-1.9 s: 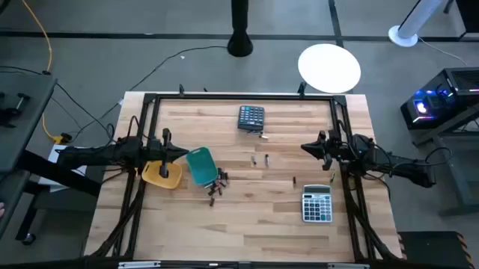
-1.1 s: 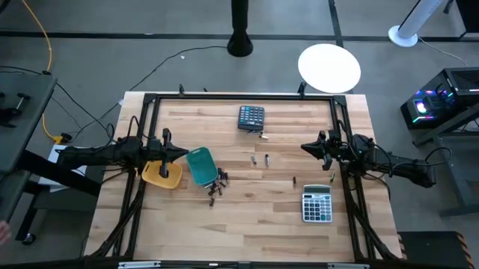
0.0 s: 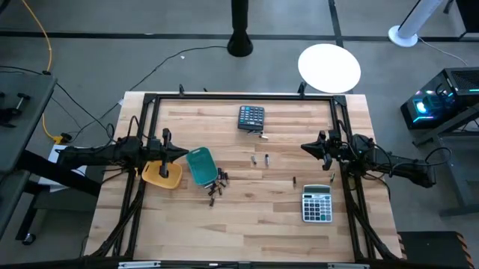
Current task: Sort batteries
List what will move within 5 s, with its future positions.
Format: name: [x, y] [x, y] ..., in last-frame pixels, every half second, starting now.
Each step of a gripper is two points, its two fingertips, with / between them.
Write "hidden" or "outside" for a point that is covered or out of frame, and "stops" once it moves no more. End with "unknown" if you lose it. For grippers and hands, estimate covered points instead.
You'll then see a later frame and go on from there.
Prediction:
robot's right gripper: [301, 146]/[301, 146] [301, 146]/[301, 146] [301, 146]/[301, 146] [301, 146]/[301, 146] [301, 146]/[301, 146] [301, 146]/[301, 146] [301, 146]/[301, 146] [301, 146]/[301, 146] [301, 146]/[301, 146] [313, 130]/[313, 130] [278, 152]/[278, 152]

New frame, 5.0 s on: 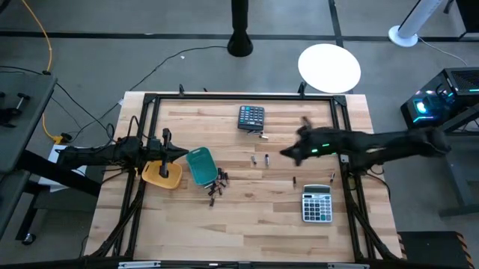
gray battery: [266, 160] hidden hidden hidden [263, 166] hidden hidden hidden hidden hidden [203, 165]
robot's right gripper: [278, 152]/[278, 152] [264, 158]/[267, 156] [266, 157]/[272, 154] [267, 161]/[271, 158] [253, 155]/[253, 155] [255, 162]/[256, 162] [259, 167]/[264, 160] [263, 171]/[267, 164] [247, 161]/[247, 160] [213, 163]/[214, 161] [207, 165]/[209, 163]

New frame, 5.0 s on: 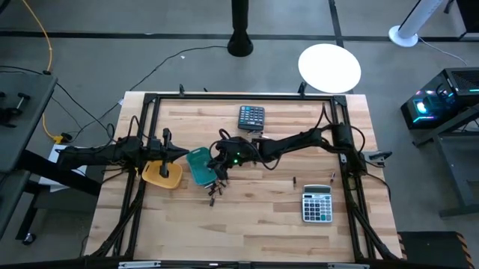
teal basket: [202, 166] [201, 166] [201, 166] [201, 166] [201, 166] [204, 166] [216, 149] [251, 145] [279, 149] [282, 154] [281, 155]
gray battery: [203, 165] [193, 162] [193, 162] [193, 162] [194, 162] [195, 161] hidden hidden hidden hidden [285, 151]
black battery: [226, 176] [226, 176] [226, 176] hidden hidden [227, 176] [241, 181] [262, 189] [280, 196] [295, 201] [299, 203]
black battery: hidden hidden hidden hidden [222, 176] [223, 176] [237, 177] [251, 188] [262, 198] [269, 205] [273, 209]
black battery: hidden hidden hidden hidden [219, 173] hidden [239, 174] [248, 182] [258, 192] [266, 199] [270, 203]
thin black battery: [223, 184] [223, 184] [223, 184] [223, 184] [223, 184] [223, 184] [226, 186] [229, 184] [232, 182] [234, 179] [237, 177]
robot's right gripper: [207, 165]/[209, 163] [208, 166]/[210, 160] [208, 165]/[210, 160] [223, 171]/[226, 166] [207, 168]/[210, 163] [208, 162]/[212, 156] [226, 143]/[226, 143] [258, 134]/[258, 134] [296, 150]/[296, 150] [290, 154]/[293, 154] [306, 149]/[312, 146]

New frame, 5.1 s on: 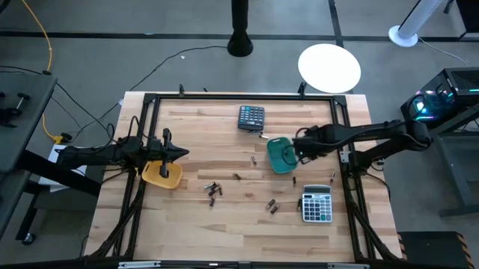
teal basket: [281, 155] [281, 155] [282, 151] [283, 147] stops
gray-green battery: [332, 177] [332, 177] [332, 177] [331, 177] hidden hidden hidden hidden hidden [288, 147] [290, 148]
thin black battery: [237, 176] [239, 173] [242, 171] [244, 169] [246, 167] stops
robot's left gripper: [189, 152]/[189, 152] [189, 152]/[189, 152] [189, 152]/[189, 152] [189, 152]/[189, 152] [189, 152]/[189, 152] [189, 152]/[189, 152] [189, 152]/[189, 152] [189, 152]/[189, 152] [189, 152]/[189, 152] [189, 151]/[189, 151] [172, 123]/[172, 123]
robot's right gripper: [314, 153]/[321, 150] [323, 173]/[329, 169] [330, 184]/[335, 178] [333, 182]/[335, 176] [326, 180]/[328, 174] [323, 174]/[328, 169] [319, 174]/[325, 171] [310, 164]/[310, 164] [284, 139]/[286, 138] [272, 138]/[278, 137] [257, 133]/[262, 132]

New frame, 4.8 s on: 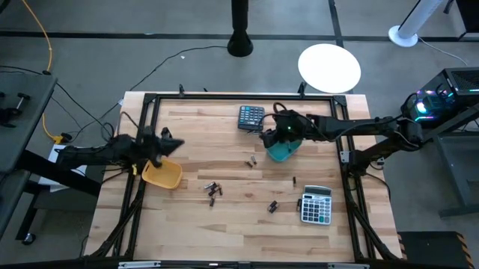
robot's left gripper: [183, 140]/[183, 140] [189, 129]/[189, 129] [194, 112]/[194, 112] [205, 114]/[205, 114] [218, 110]/[218, 110] [219, 124]/[219, 124] [217, 128]/[217, 128] [217, 130]/[217, 130] [216, 131]/[216, 131] [217, 135]/[217, 135] [218, 139]/[218, 139]
robot's right gripper: [260, 136]/[265, 134] [255, 135]/[259, 133] [243, 136]/[243, 136] [250, 130]/[250, 130] [251, 122]/[251, 122] [244, 133]/[245, 131] [244, 135]/[246, 127] [244, 132]/[247, 125] [247, 139]/[249, 134] [248, 151]/[248, 150] [249, 155]/[249, 155]

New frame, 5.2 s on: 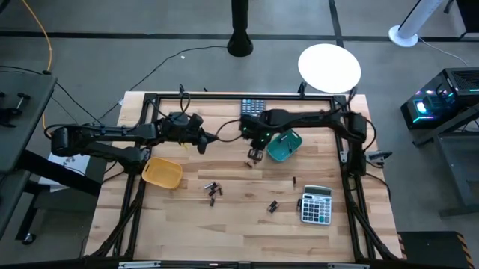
gray battery: [254, 160] [254, 160] [254, 160] hidden hidden hidden hidden hidden [278, 148] stops
robot's left gripper: [218, 138]/[218, 138] [223, 136]/[223, 136] [228, 139]/[228, 139] [227, 143]/[227, 143] [223, 146]/[223, 146] [225, 148]/[225, 148] [225, 140]/[225, 140] stops
robot's right gripper: [255, 148]/[256, 147] [281, 143]/[281, 143] [287, 152]/[290, 145] [252, 158]/[257, 154] [251, 162]/[257, 159] [253, 150]/[254, 150] [284, 145]/[284, 145] [267, 135]/[273, 131] [258, 141]/[261, 135] [264, 141]/[265, 138] [272, 129]/[272, 129]

